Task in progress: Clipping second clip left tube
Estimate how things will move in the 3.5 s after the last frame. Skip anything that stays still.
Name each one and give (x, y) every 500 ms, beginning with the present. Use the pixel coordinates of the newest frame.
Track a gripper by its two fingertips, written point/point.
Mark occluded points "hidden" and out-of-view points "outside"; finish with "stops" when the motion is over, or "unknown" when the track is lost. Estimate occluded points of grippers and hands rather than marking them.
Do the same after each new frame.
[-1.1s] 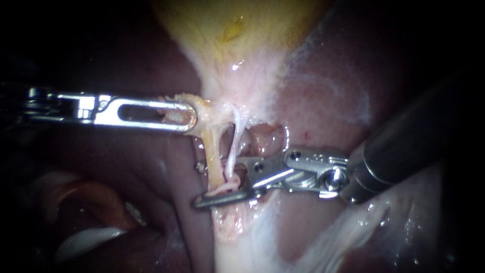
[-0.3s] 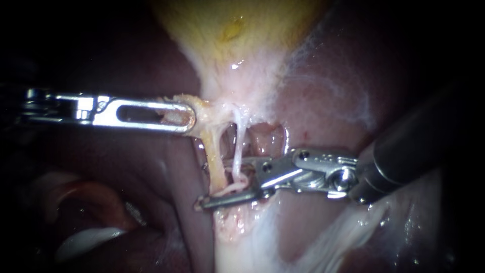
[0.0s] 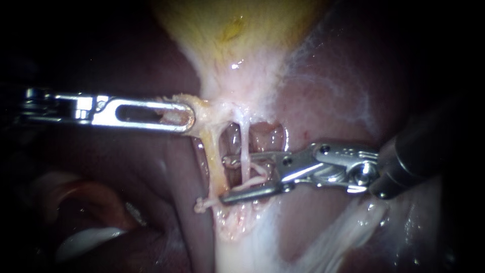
pale plastic surgical clip: (250, 175) (274, 168) (274, 173) (255, 177) (236, 182) (222, 189) (215, 194) (214, 195)
right gripper: (224, 159)/(222, 199) (250, 152)/(247, 192) (247, 158)/(246, 196) (229, 163)/(227, 201) (211, 167)/(208, 206) (196, 174)/(194, 213) (188, 180)/(187, 216) (186, 183)/(186, 215)

